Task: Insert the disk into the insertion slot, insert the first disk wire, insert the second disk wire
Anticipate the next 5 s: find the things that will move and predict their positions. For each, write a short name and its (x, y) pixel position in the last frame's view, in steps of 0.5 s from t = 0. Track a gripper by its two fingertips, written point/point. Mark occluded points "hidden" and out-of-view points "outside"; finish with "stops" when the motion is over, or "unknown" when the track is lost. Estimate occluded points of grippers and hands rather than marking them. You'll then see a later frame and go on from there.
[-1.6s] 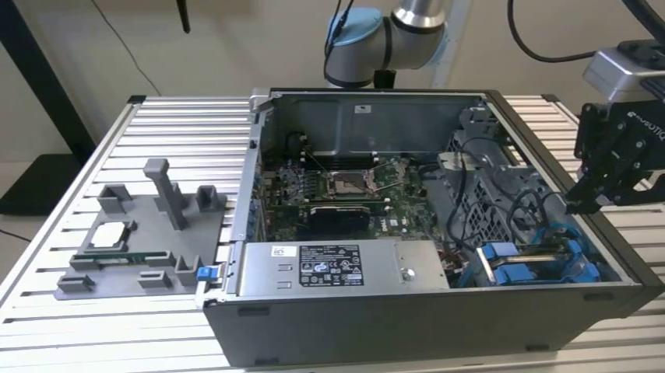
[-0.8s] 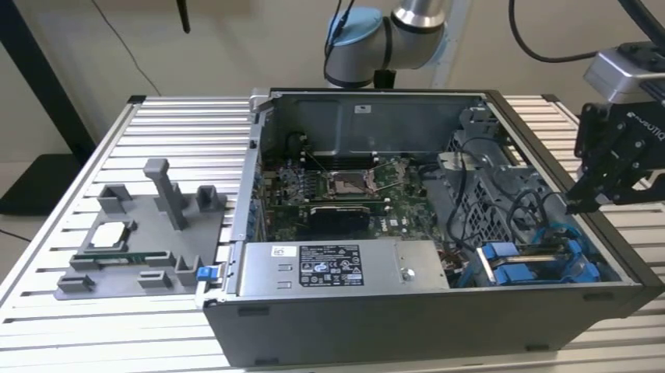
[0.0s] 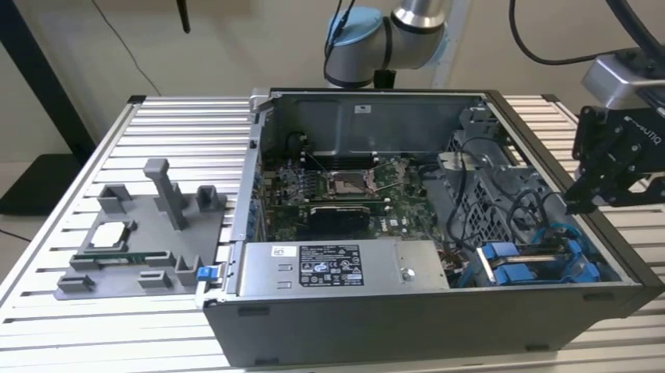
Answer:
gripper: (564, 168)/(607, 226) (563, 169)/(605, 226) (563, 170)/(604, 228) (564, 170)/(603, 229) (564, 171)/(603, 229) (565, 171)/(603, 229) (565, 171)/(603, 230) (576, 205)/(576, 205) (579, 202)/(579, 202) (569, 168)/(609, 226) (570, 172)/(612, 231)

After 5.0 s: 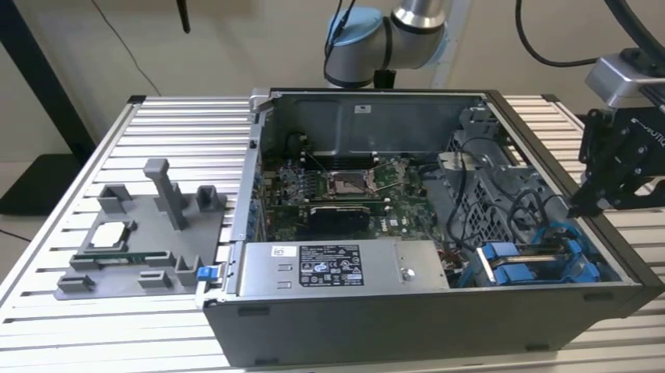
gripper: (570, 172)/(612, 231) (568, 175)/(610, 234) (568, 176)/(609, 235) (571, 187)/(599, 227) (579, 211)/(579, 211) (579, 210)/(579, 210) (579, 210)/(579, 210) (569, 177)/(611, 236) (571, 178)/(612, 238) (570, 176)/(608, 236) (580, 210)/(580, 210)

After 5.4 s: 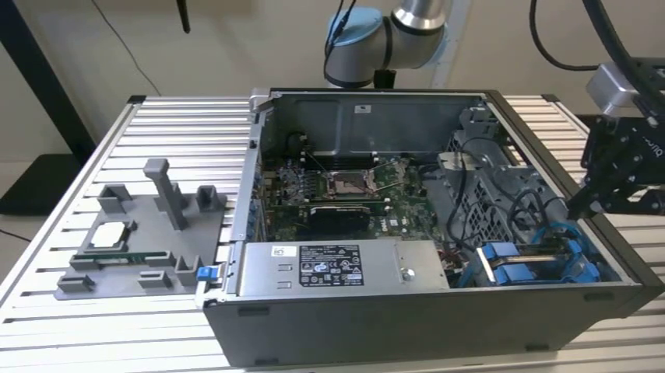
black disk wire: (536, 209) (533, 207) (531, 205) (528, 204) (526, 202) (524, 203) stops
gripper: (578, 208)/(578, 208) (575, 202)/(575, 202) (571, 192)/(571, 192) (561, 185)/(561, 185) (545, 183)/(545, 183) (540, 187)/(540, 187) (540, 190)/(540, 190) (538, 193)/(538, 193) (538, 195)/(538, 195) (540, 200)/(540, 200) (541, 201)/(541, 201)

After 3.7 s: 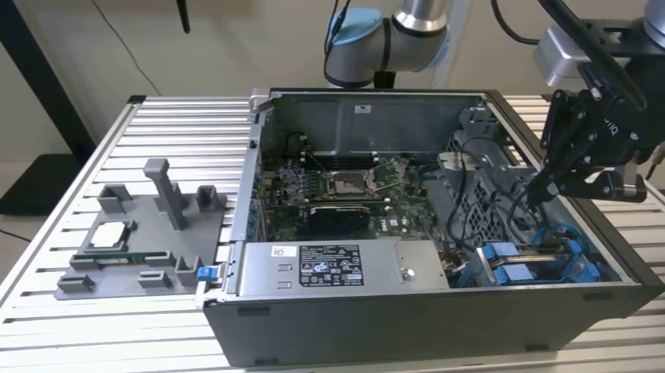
gripper: (538, 193)/(538, 193) (539, 197)/(539, 197) (540, 200)/(540, 200) (542, 203)/(542, 203) (542, 206)/(542, 206) (540, 209)/(540, 209) (538, 214)/(538, 214) (539, 215)/(539, 215) (541, 219)/(541, 219) (539, 224)/(539, 224) (539, 228)/(539, 228)

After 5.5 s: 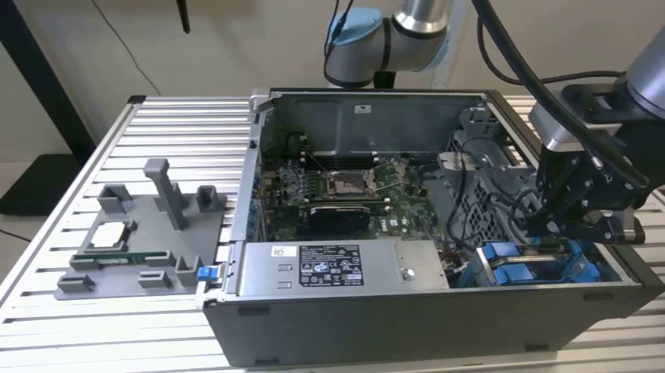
gripper: (539, 228)/(539, 228) (537, 226)/(537, 226) (536, 224)/(536, 224) (527, 187)/(559, 253) (525, 179)/(552, 246) (530, 211)/(530, 211) (530, 209)/(530, 209) (534, 216)/(534, 216) (539, 223)/(539, 223) (546, 234)/(546, 234) (548, 239)/(548, 239)

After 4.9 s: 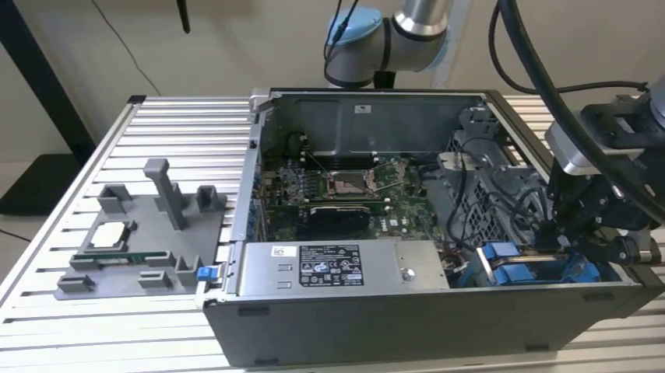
gripper: (548, 239)/(548, 239) (544, 239)/(544, 239) (541, 238)/(541, 238) (542, 237)/(542, 237) (543, 237)/(543, 237) (543, 237)/(543, 237) (543, 237)/(543, 237) (543, 237)/(543, 237) (541, 240)/(541, 240) (536, 200)/(567, 268) (544, 188)/(578, 256)

